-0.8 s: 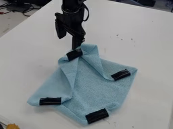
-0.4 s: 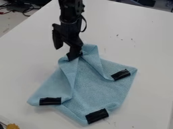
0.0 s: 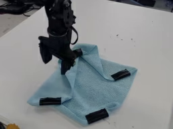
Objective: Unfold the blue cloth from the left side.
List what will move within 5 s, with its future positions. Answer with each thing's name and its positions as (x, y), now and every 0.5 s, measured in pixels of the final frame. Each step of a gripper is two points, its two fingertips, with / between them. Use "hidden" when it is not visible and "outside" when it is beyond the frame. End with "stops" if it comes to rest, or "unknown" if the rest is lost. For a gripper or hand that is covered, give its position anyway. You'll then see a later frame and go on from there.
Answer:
blue cloth with black taped corners: (84, 85) (84, 85) (84, 86) (83, 86) (84, 85) (84, 83) (80, 78) (77, 78) (71, 77) (65, 75) (62, 75)
black robot gripper: (46, 63)/(63, 74) (40, 91)/(60, 101) (41, 100)/(59, 108) (44, 103)/(55, 108) (47, 95)/(53, 97) (47, 80)/(51, 82) (39, 66)/(43, 67) (29, 70)/(35, 70) (14, 69)/(28, 68) (2, 59)/(18, 60) (0, 48)/(9, 51)

